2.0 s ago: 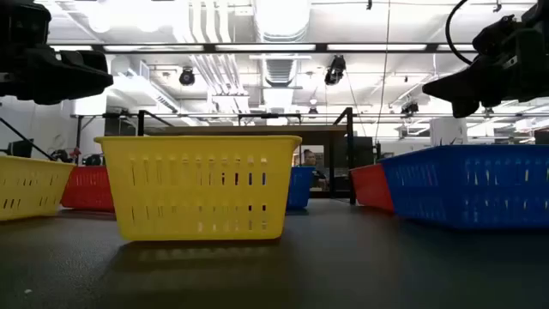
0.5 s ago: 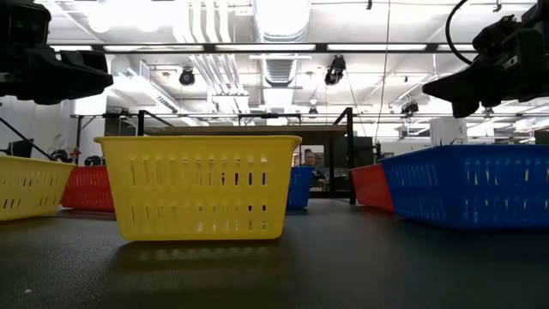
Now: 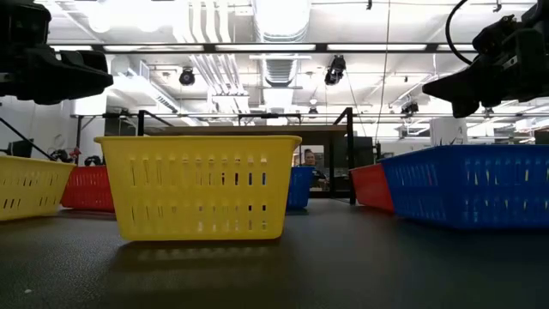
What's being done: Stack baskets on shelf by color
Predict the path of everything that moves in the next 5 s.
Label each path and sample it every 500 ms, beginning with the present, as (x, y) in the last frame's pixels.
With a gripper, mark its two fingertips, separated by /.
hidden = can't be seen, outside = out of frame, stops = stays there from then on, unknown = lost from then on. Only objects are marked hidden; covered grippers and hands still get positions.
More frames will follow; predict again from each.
left gripper: (112, 81)/(110, 80) (114, 66)/(112, 66) (113, 31)/(112, 32) (96, 2)/(94, 3) outside outside outside outside outside outside outside
right gripper: (423, 88)/(425, 90) (423, 88)/(425, 90) (423, 88)/(425, 90) (423, 77)/(425, 79) (426, 30)/(428, 33) (405, 18)/(407, 21) (352, 33)/(353, 36) (331, 6)/(333, 7) (290, 15)/(292, 17) (271, 75)/(274, 75) (278, 145)/(280, 146)

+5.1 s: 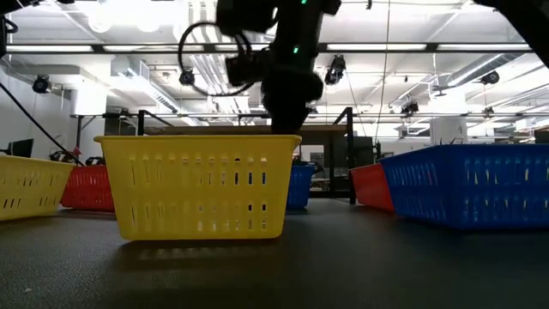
blue plastic basket: (277, 187) (277, 187) (275, 162) (274, 137) (272, 112) (243, 42) (294, 82) (298, 97) (303, 107) (307, 113) (307, 112)
right gripper: (280, 159)/(283, 160) (271, 179)/(274, 178) (266, 153)/(269, 152) (261, 127)/(264, 126) (256, 101)/(259, 100) (227, 9)/(231, 7) (283, 73)/(286, 71) (289, 89)/(292, 88) (294, 102)/(296, 100) (298, 113)/(299, 112) (297, 98)/(299, 97)

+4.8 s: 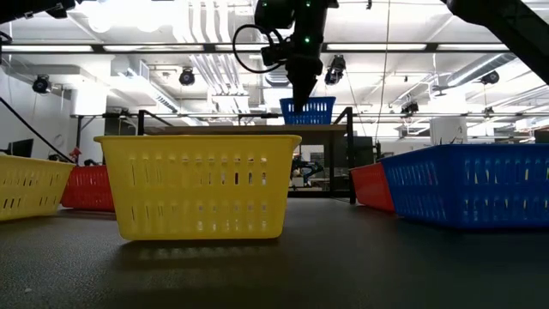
left gripper: outside outside outside outside outside outside (160, 15)/(158, 17) (173, 46)/(171, 48) (97, 108)/(100, 107) (129, 134)/(133, 133) (149, 158)/(155, 157)
right gripper: (298, 113)/(299, 112) (297, 75)/(299, 76) (296, 38)/(298, 40) (300, 22)/(304, 24) (319, 24)/(322, 27) (322, 6)/(323, 10) outside outside outside outside outside

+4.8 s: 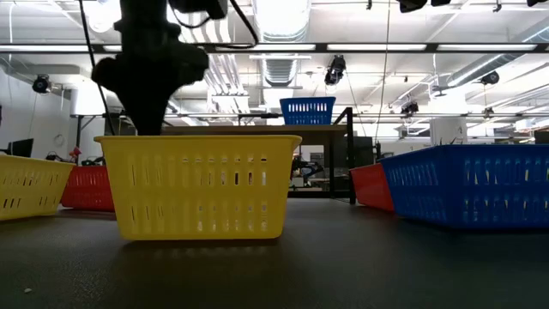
red plastic basket: (113, 188) (113, 188) (113, 188) (118, 188) (130, 163) (142, 100) (191, 38) (243, 22) (223, 68) (207, 108) (203, 111)
left gripper: (148, 150)/(153, 149) (150, 170)/(160, 169) (149, 184)/(161, 183) (147, 187)/(156, 186) (150, 154)/(154, 153) (153, 72)/(157, 71) (155, 22)/(160, 21) outside (219, 61)/(223, 59) (201, 106)/(204, 105) (196, 111)/(200, 110)

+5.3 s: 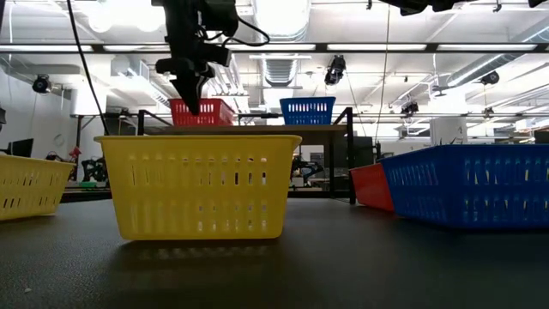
left gripper: (194, 114)/(197, 113) (193, 114)/(198, 113) (192, 109)/(197, 108) (192, 87)/(198, 85) (192, 60)/(198, 58) (202, 27)/(207, 24) (202, 28)/(206, 24) (202, 13)/(205, 8) outside outside outside
right gripper: outside (374, 0)/(376, 1) (373, 0)/(375, 1) (373, 0)/(375, 2) (373, 1)/(375, 3) (367, 0)/(368, 2) (350, 1)/(352, 3) outside outside outside (209, 23)/(219, 31)

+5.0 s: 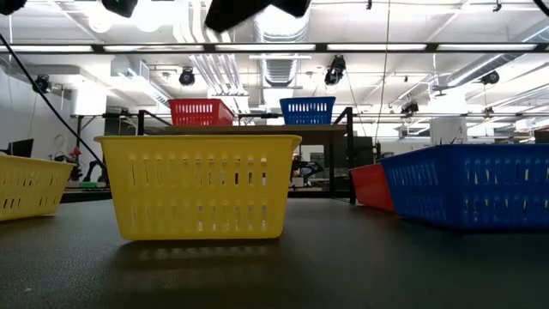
yellow plastic basket: (199, 186) (199, 186) (200, 186) (204, 137) (224, 81) (250, 27) (246, 41) (247, 62) (249, 77) (251, 88) (249, 102)
right gripper: (209, 23)/(219, 31) (194, 93)/(214, 114) (208, 175)/(220, 171) (216, 108)/(221, 105) outside outside (250, 23)/(254, 21) (250, 54)/(252, 52) (250, 68)/(253, 66) (252, 79)/(255, 77) (251, 95)/(254, 94)

